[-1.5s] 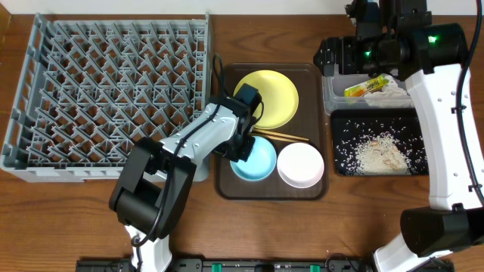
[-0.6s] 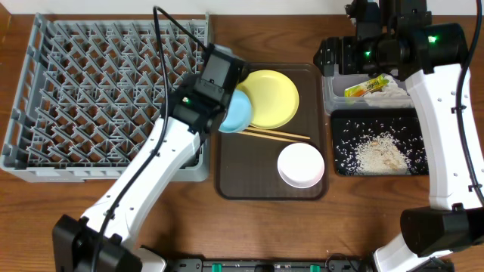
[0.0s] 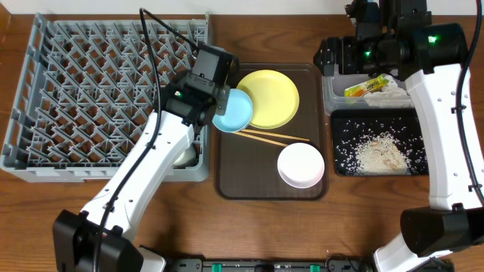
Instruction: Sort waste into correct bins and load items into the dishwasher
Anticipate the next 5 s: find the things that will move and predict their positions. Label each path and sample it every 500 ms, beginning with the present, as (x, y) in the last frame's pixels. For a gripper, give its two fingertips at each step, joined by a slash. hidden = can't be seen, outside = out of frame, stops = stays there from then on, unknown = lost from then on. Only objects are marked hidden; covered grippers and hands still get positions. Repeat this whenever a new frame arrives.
light blue bowl: (231, 110) (232, 111) (233, 112) (243, 129) (254, 139) (254, 138) (254, 138) (256, 141) (248, 123) (222, 72) (174, 35)
wooden chopstick: (262, 139) (262, 139) (262, 139) (263, 143) (265, 147) stops
robot's left gripper: (199, 86)/(210, 89) (225, 105)/(239, 108) (231, 114)/(244, 117) (254, 133)/(267, 138) (244, 131)/(264, 140) (227, 118)/(249, 129) (233, 128)/(248, 135) (240, 138)/(242, 138) (240, 122)/(241, 122) (193, 53)/(194, 53) (151, 23)/(152, 23)

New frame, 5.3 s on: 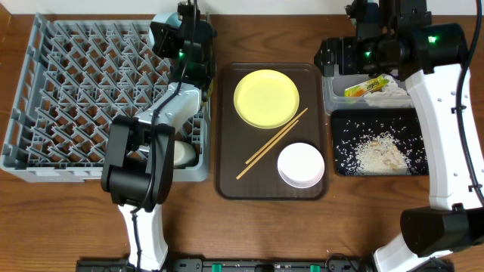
light blue bowl: (166, 29) (163, 36) (170, 47) (177, 58) (181, 65) stops
pale pink bowl: (300, 165) (300, 165) (300, 165) (300, 165) (300, 165) (300, 165) (300, 165) (299, 160) (282, 133) (190, 90) (146, 92)
robot's left gripper: (151, 26)/(152, 26) (149, 38)/(149, 38) (161, 40)/(168, 43) (170, 53)/(187, 61) (198, 82)/(227, 91) (260, 146)/(286, 147) (267, 161)/(287, 160) (281, 163)/(282, 163) (262, 135)/(264, 135) (156, 104)/(157, 104) (123, 99)/(124, 99)

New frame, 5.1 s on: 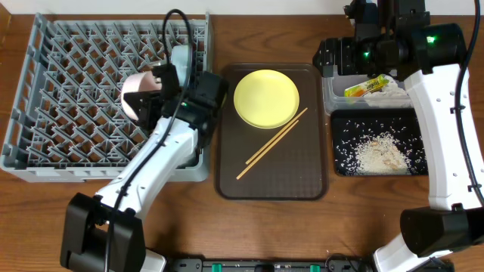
pale pink bowl: (141, 95) (160, 96) (172, 97) (167, 97) (165, 96) (177, 110) (180, 113) stops
yellow plate: (266, 99) (266, 99) (266, 99) (266, 99) (266, 99) (266, 99) (266, 99) (266, 99) (266, 99) (269, 100) (282, 102)
robot's left gripper: (127, 97)/(128, 97) (147, 96)/(148, 96) (159, 98)/(160, 98) (156, 95)/(157, 95) (153, 97)/(153, 97) (165, 106)/(176, 108) (171, 102)/(199, 106) (220, 108)/(253, 103) (234, 124)/(258, 111) (245, 120)/(260, 110) (253, 114)/(254, 114)

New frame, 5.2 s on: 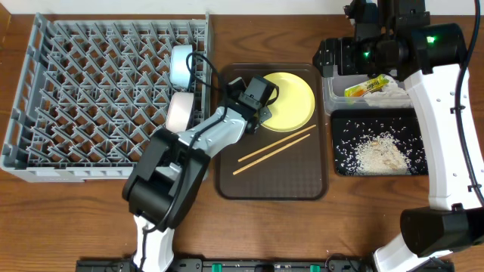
yellow plate: (282, 102) (282, 102) (282, 102) (282, 102) (283, 103) (285, 106) (279, 107) (278, 107) (278, 107) (284, 114) (286, 116)
wooden chopstick: (277, 143) (277, 144) (278, 145) (278, 145) (278, 145) (278, 145) (278, 145) (278, 145) (278, 145) (275, 159) (272, 174)
wooden chopstick: (271, 154) (271, 154) (271, 154) (271, 154) (271, 154) (271, 154) (271, 154) (271, 154) (271, 154) (273, 166) (274, 179)
robot's left gripper: (252, 112)/(253, 112) (244, 92)/(253, 90) (242, 113)/(261, 105) (249, 118)/(260, 113) (255, 118)/(264, 113) (259, 115)/(260, 115) (237, 101)/(238, 101) (239, 107)/(248, 105) (242, 122)/(256, 118) (251, 125)/(261, 123) (255, 123)/(256, 123)

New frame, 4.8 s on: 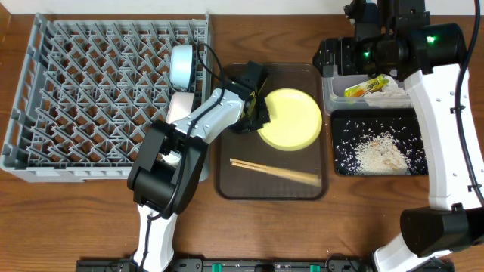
yellow plate: (289, 119) (284, 115) (282, 115) (283, 115) (285, 114) (288, 114) (281, 103) (284, 77) (228, 58) (171, 40) (138, 32)
robot's left gripper: (257, 124)/(258, 124) (249, 117)/(250, 116) (243, 106)/(252, 104) (238, 109)/(256, 105) (246, 117)/(261, 113) (257, 117)/(258, 116) (250, 109)/(251, 109) (249, 83)/(250, 82) (174, 49)/(176, 49) (110, 43)/(111, 42) (89, 33)/(90, 33)

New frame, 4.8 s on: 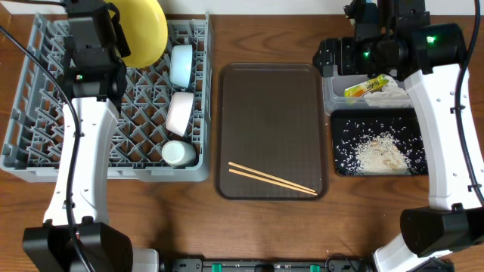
yellow plate: (137, 29) (139, 37) (141, 46) (143, 53) (146, 59) stops
robot's left gripper: (91, 30)/(93, 30) (94, 37)/(95, 36) (100, 41)/(101, 41) (101, 40)/(120, 39) (124, 41)/(155, 40) (231, 115)/(256, 119) (254, 144)/(274, 139) (244, 160)/(258, 149) (249, 160)/(261, 149) (253, 166)/(265, 155) (252, 170)/(263, 158)

